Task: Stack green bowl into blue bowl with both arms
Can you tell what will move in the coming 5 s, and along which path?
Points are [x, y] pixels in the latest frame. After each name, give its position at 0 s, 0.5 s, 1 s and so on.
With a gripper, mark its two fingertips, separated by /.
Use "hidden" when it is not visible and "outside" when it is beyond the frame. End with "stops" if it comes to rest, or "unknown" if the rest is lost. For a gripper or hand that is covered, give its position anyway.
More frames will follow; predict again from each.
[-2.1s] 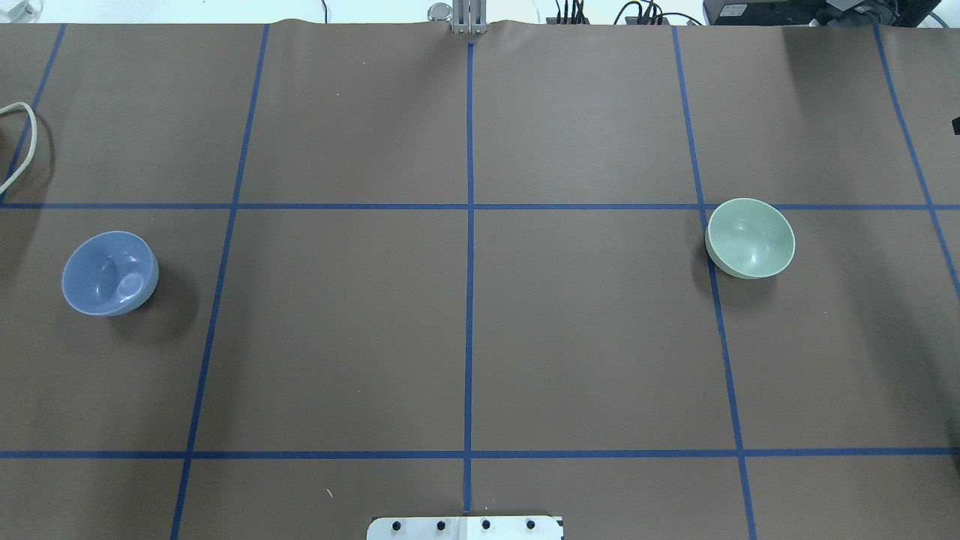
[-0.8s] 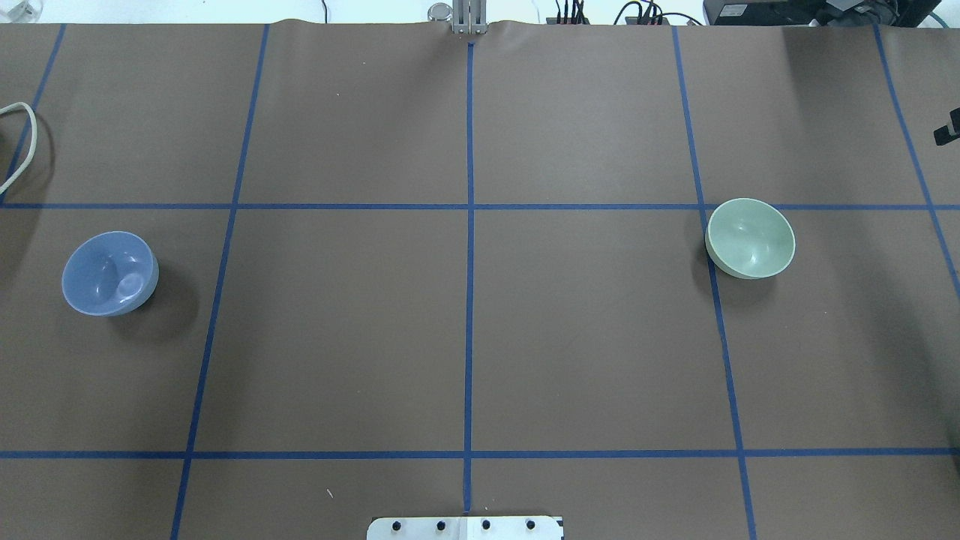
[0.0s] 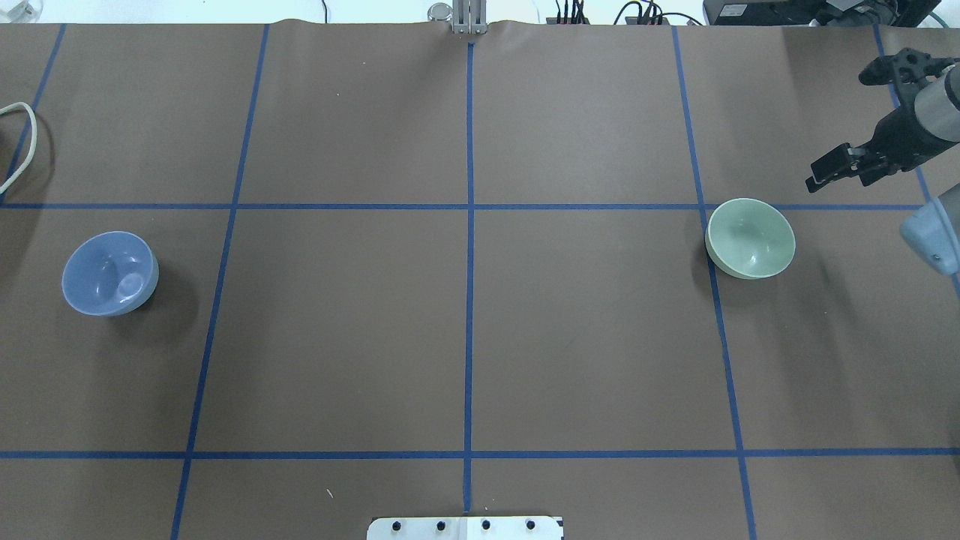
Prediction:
blue bowl: [110, 273] [110, 273] [110, 273] [110, 273] [110, 273] [110, 273] [111, 273] [134, 264] [194, 238] [254, 212] [389, 237]
green bowl: [750, 239] [750, 239] [750, 239] [750, 239] [750, 239] [750, 239] [750, 239] [741, 229] [717, 203] [692, 176] [639, 162]
robot's left gripper: outside outside/[14, 219] [4, 226]/[57, 225] [41, 237]/[94, 238] [55, 249]/[105, 250] [65, 257]/[112, 258] [78, 257]/[110, 259] [94, 259]/[98, 259] [112, 253]/[114, 254] [212, 214]/[215, 214] [359, 243]/[361, 243]
robot's right gripper: [809, 187]/[859, 181] [786, 192]/[835, 185] [778, 205]/[826, 197] [773, 220]/[820, 212] [773, 239]/[820, 230] [768, 245]/[814, 235] [770, 245]/[801, 239] [781, 242]/[784, 242] [767, 229]/[769, 229] [728, 186]/[730, 186] [674, 172]/[677, 172]

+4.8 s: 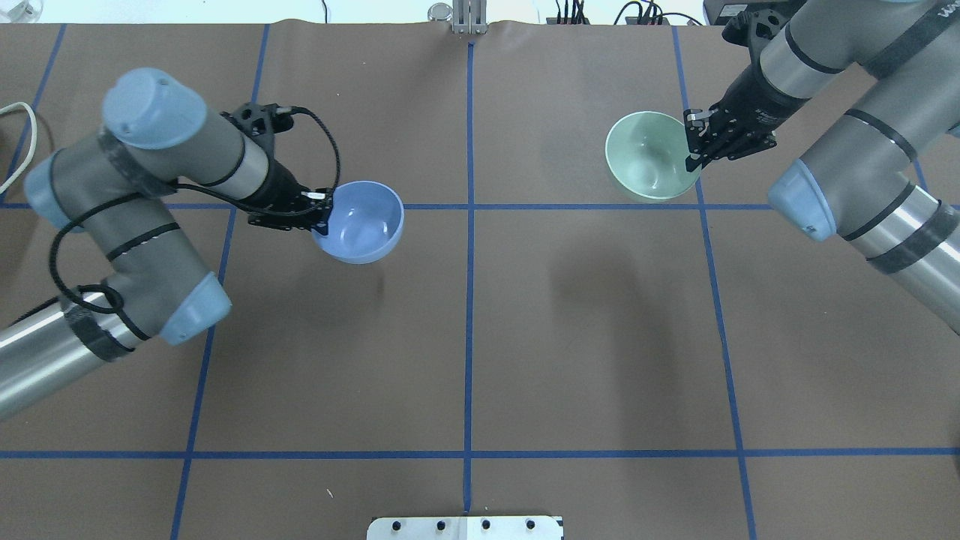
blue bowl: [358, 222] [444, 264] [470, 273] [472, 277] stops
green bowl: [654, 156] [606, 177] [566, 213] [557, 209] [546, 210] [529, 219] [502, 243] [476, 278] [476, 285] [478, 271] [475, 258]
robot's left gripper: [322, 231]/[324, 230] [405, 272]/[408, 272] [428, 278]/[431, 278] [432, 282]/[435, 281] [433, 284]/[437, 283] [407, 277]/[446, 272] [241, 221]/[298, 222] [4, 171]/[60, 178] outside outside outside
robot's right gripper: [689, 168]/[691, 169] [646, 191]/[649, 192] [607, 222]/[609, 222] [593, 219]/[596, 219] [592, 215]/[594, 215] [589, 216]/[591, 217] [540, 255]/[543, 255] [516, 289]/[519, 289] [517, 296]/[520, 296] [523, 277]/[526, 277] [515, 263]/[518, 263]

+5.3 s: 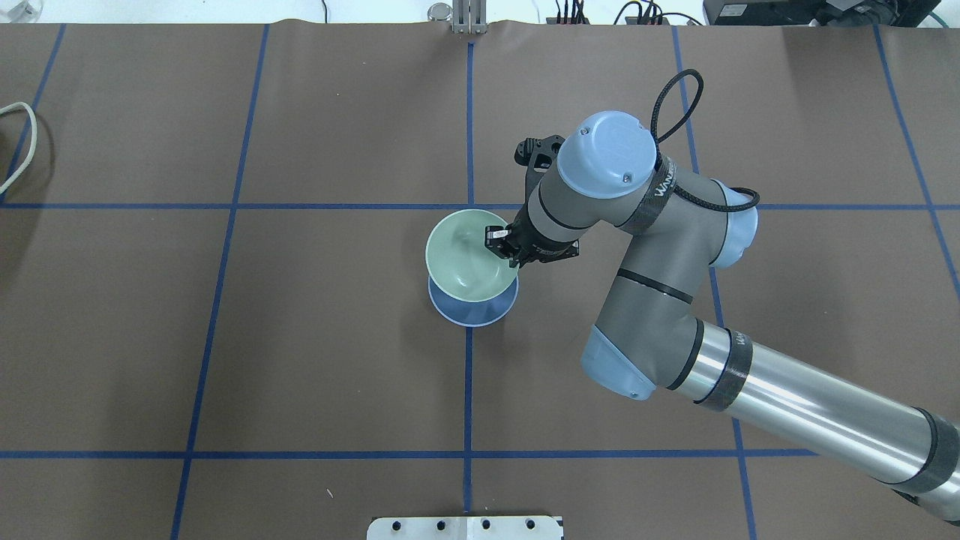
green bowl: [473, 255] [470, 258] [467, 262] [468, 264] [469, 267] [471, 271] [473, 276] stops
robot's right gripper: [513, 263]/[516, 263] [509, 263]/[511, 263] [506, 268]/[509, 268] [507, 273]/[509, 273] [509, 274]/[511, 275] [510, 277]/[513, 277] [501, 277]/[519, 279] [495, 250]/[547, 256] [618, 157]/[670, 162] [787, 101]/[837, 99] [902, 103]/[952, 98]

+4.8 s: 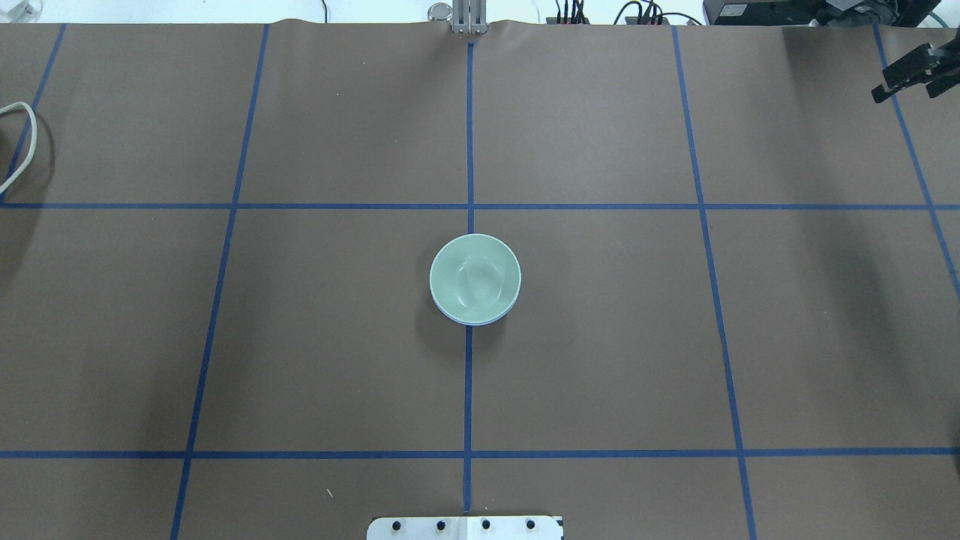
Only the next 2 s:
robot's right gripper: [874, 98]/[924, 93] [950, 118]/outside outside stops

